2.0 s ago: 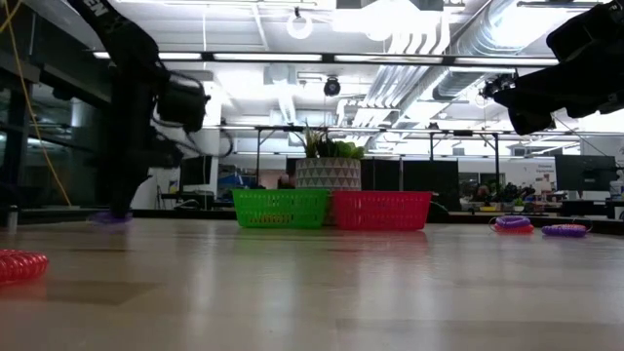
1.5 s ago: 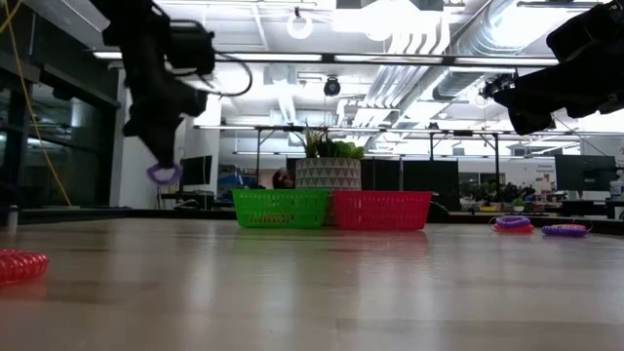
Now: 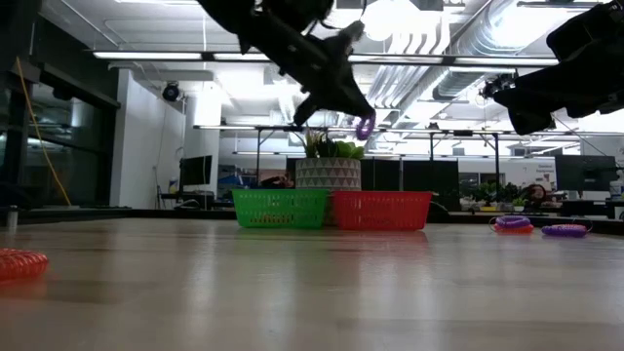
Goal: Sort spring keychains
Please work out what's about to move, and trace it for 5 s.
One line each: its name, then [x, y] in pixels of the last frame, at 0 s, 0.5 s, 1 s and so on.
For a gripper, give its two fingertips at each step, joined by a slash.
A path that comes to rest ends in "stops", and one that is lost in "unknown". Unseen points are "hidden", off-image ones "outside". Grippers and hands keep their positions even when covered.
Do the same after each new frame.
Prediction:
purple spring keychain: [366, 125] [371, 160] hidden hidden hidden hidden hidden hidden hidden hidden hidden
robot's left gripper: [366, 116]/[366, 116] [372, 146]/[373, 146] [370, 143]/[373, 142] [365, 146]/[379, 139] [353, 152]/[366, 147] [313, 136]/[322, 132] [248, 119]/[252, 115] [110, 136]/[108, 126] [1, 138]/outside outside outside

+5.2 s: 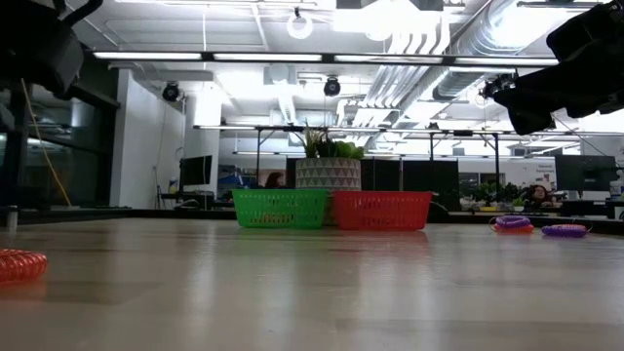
red spring keychain: hidden hidden hidden hidden [5, 247] [47, 200] [117, 123] [204, 97] [271, 123] [281, 159] [280, 181]
robot's left gripper: outside outside outside outside outside [17, 187]/[16, 187] [108, 108]/[108, 108] [198, 81]/[198, 81] [264, 110]/[264, 110] [271, 159]/[271, 159] [268, 175]/[268, 175]

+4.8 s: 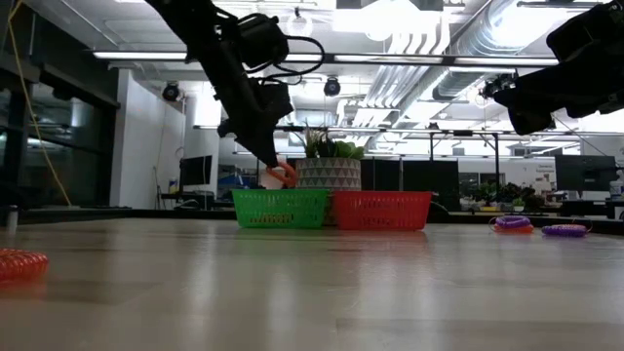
red spring keychain: [281, 173] [278, 195] [276, 216] stops
robot's left gripper: [270, 163]/[270, 163] [269, 179]/[270, 179] [266, 179]/[272, 179] [261, 169]/[268, 168] [229, 135]/[229, 135] [143, 102]/[143, 102] [32, 103]/[32, 103] outside outside outside outside

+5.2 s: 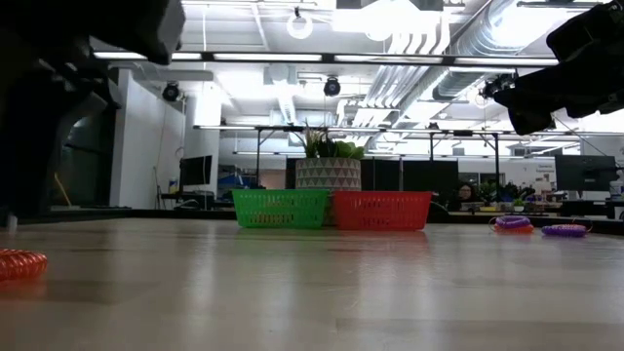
red spring keychain: [14, 266] [10, 260] [7, 261] [2, 264] [43, 176] [151, 113] [222, 124] [263, 149] [274, 176] [279, 195] [279, 197]
robot's left gripper: [27, 205]/outside [17, 246]/outside [13, 278]/outside outside [82, 165]/[81, 165] [168, 92]/[168, 92] [220, 134]/[220, 134] [265, 140]/[266, 140] [265, 176]/[266, 176] [270, 190]/[271, 190] [269, 190]/[273, 189]

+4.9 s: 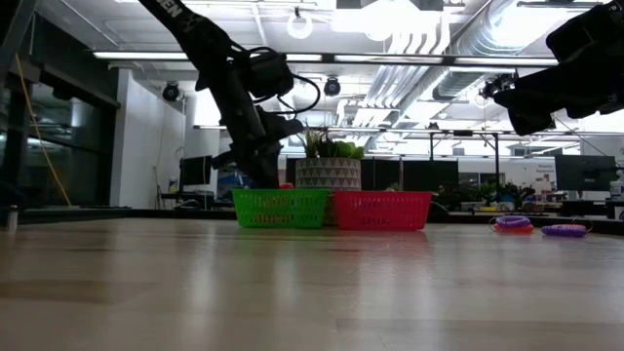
robot's left gripper: [270, 190]/[272, 190] [267, 191]/[278, 188] [253, 156]/[256, 156] [192, 133]/[193, 133] [64, 140]/[64, 140] outside outside outside outside outside outside

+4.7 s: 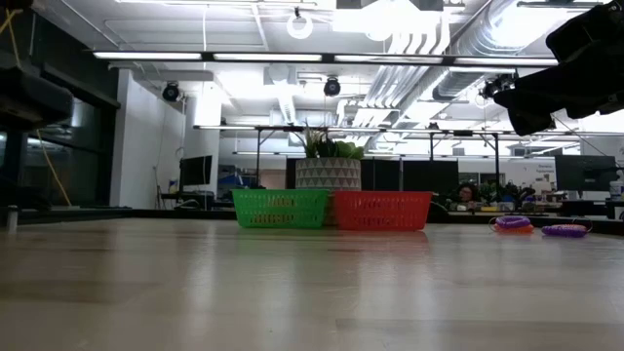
purple spring keychain: hidden hidden hidden hidden hidden hidden [259, 80] [334, 121] [370, 148] [379, 168] [379, 181]
robot's left gripper: outside outside outside outside outside [142, 71]/[141, 71] [251, 83]/[250, 82] [340, 119]/[341, 119] [370, 147]/[370, 147] [374, 167]/[375, 167] [368, 177]/[373, 177]

